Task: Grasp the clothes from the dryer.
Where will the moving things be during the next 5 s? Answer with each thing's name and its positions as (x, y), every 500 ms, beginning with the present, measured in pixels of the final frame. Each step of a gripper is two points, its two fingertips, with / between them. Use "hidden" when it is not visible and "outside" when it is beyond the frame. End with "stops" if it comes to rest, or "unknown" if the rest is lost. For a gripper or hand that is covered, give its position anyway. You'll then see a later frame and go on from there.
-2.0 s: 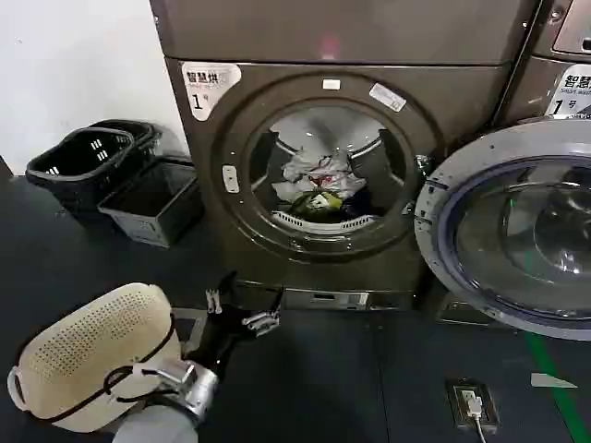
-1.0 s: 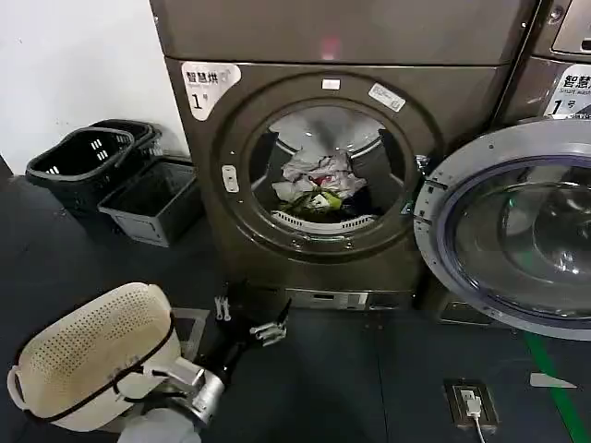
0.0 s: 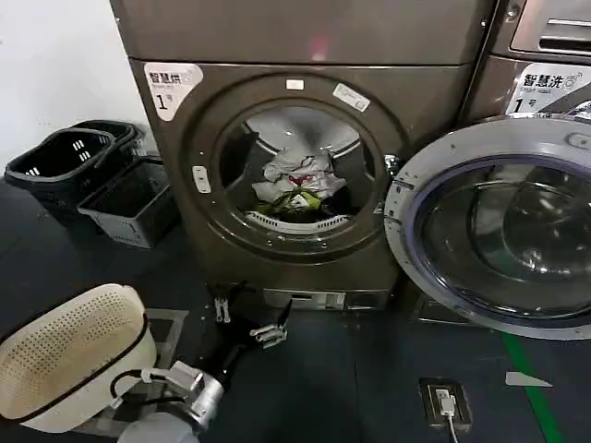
yellow-green garment: (293, 204) (280, 203) (268, 203) (266, 202) (266, 204) (265, 208) (263, 214) (261, 221) (258, 229) (256, 240) (254, 252)
robot's left gripper: (245, 292)/(279, 307) (245, 292)/(279, 307) (245, 291)/(279, 306) (246, 292)/(279, 307) (246, 292)/(280, 307) (246, 291)/(280, 306) (233, 284)/(267, 297) (211, 279)/(246, 289) stops

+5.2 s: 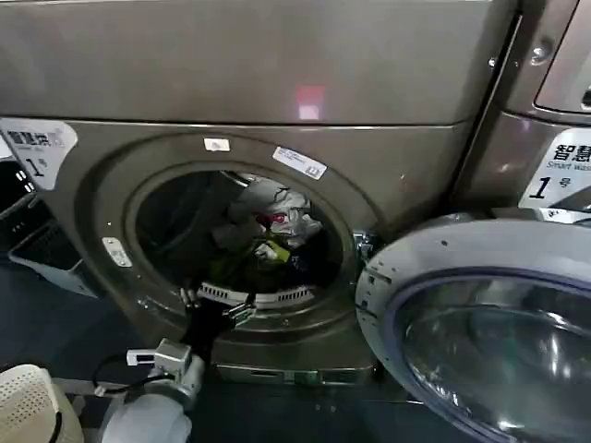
robot's left gripper: (208, 279)/(244, 289) (201, 265)/(235, 280) (235, 228)/(252, 253) (259, 221)/(261, 250) (265, 228)/(260, 257) (267, 248)/(259, 275) (247, 251)/(240, 278) (247, 256)/(240, 282) (247, 274)/(240, 301) (241, 277)/(236, 304) (241, 283)/(238, 300)

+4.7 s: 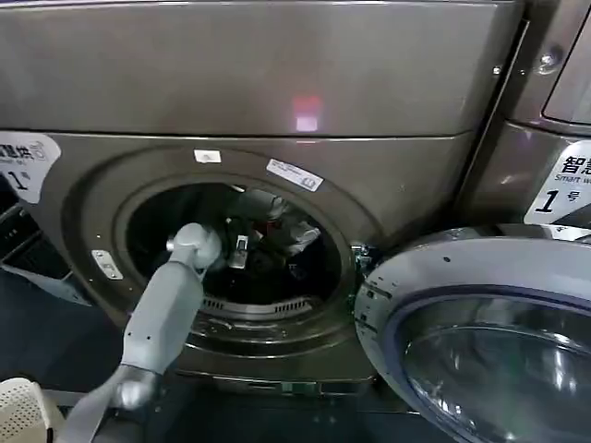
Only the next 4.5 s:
yellow-green garment: (249, 268) (250, 267) (251, 266) (259, 257) (272, 240) (274, 226) (270, 222) (269, 227) (267, 230) (265, 232)
robot's left gripper: (240, 280)/(237, 299) (240, 284)/(237, 300) (239, 294)/(239, 295) (240, 291)/(240, 291) (265, 260)/(265, 260) (265, 217)/(265, 217) (252, 202)/(252, 202) (251, 221)/(251, 221) (247, 237)/(247, 237) (247, 239)/(247, 239)

